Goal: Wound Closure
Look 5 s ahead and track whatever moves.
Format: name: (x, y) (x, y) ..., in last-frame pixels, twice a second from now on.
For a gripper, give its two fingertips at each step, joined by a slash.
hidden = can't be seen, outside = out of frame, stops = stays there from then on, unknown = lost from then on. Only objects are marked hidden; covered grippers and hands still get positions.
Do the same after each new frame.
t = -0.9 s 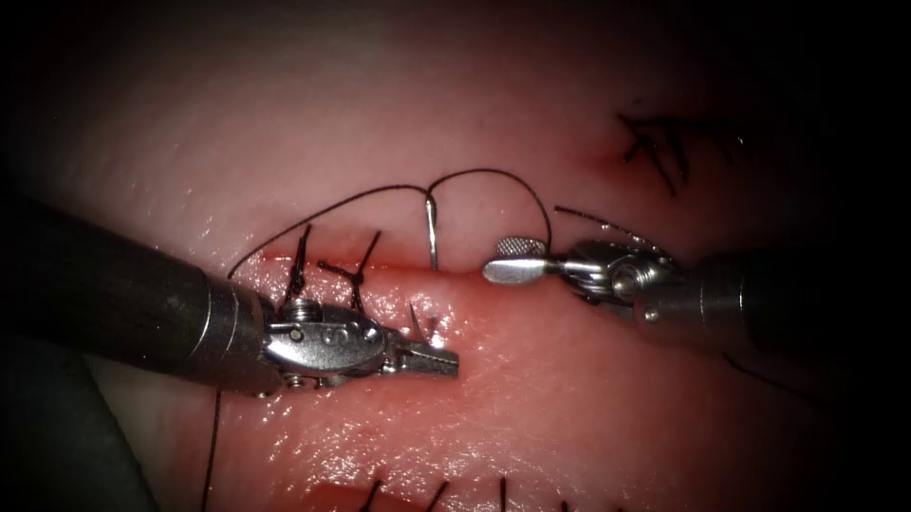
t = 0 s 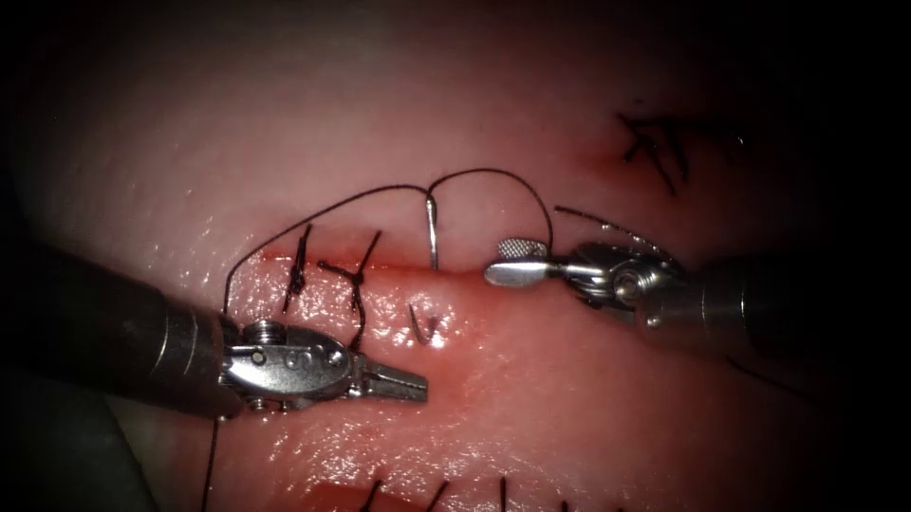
curved suture needle: (427, 266) (428, 267) (430, 269) (431, 270) (427, 265) (424, 261) (420, 256) (409, 256) (394, 251) (363, 247) (322, 247)
black suture thread: (356, 249) (356, 249) (356, 249) (356, 249) (355, 256) (354, 263) (353, 270) (343, 276) (334, 279) (325, 279) (316, 270)
left gripper: (427, 384)/(426, 397) (438, 355)/(438, 386) (450, 325)/(451, 376) (461, 296)/(464, 366) (461, 296)/(464, 347) (461, 297)/(464, 329) (461, 297)/(464, 311) (447, 274)/(446, 283) (432, 276)/(426, 288) (404, 296)/(393, 319) (350, 289)/(343, 326)
right gripper: (498, 247)/(485, 273) (500, 251)/(486, 277) (501, 254)/(487, 281) (503, 257)/(488, 284) (500, 277)/(489, 315) (497, 297)/(490, 345) (494, 317)/(491, 375) (487, 322)/(483, 380) stops

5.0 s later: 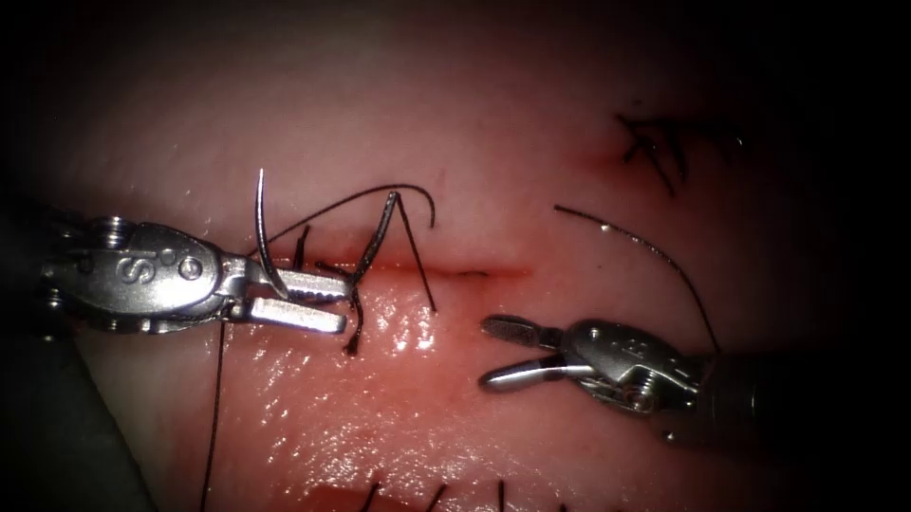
curved suture needle: (322, 247) (256, 142) (205, 65) hidden hidden hidden (232, 230) (209, 230) (161, 209) (150, 195) (147, 181)
black suture thread: (316, 270) (313, 256) (313, 250) (318, 247) (327, 247) (336, 245) (345, 244) (342, 243) (328, 237) (323, 234) (322, 232)
left gripper: (350, 289)/(343, 326) (293, 178)/(292, 216) (253, 98)/(254, 136) (223, 27)/(227, 58) (226, 55)/(231, 82) (247, 143)/(252, 173) (268, 232)/(272, 265) (254, 271)/(257, 306) (207, 249)/(212, 284) (199, 232)/(203, 267) (198, 218)/(202, 253)
right gripper: (483, 326)/(481, 381) (480, 321)/(477, 378) (479, 319)/(476, 377) (478, 319)/(475, 377) (480, 319)/(477, 378) (484, 321)/(481, 380) (487, 322)/(484, 382) (475, 308)/(473, 368) (445, 290)/(443, 350) (409, 282)/(406, 327) (410, 299)/(408, 306)

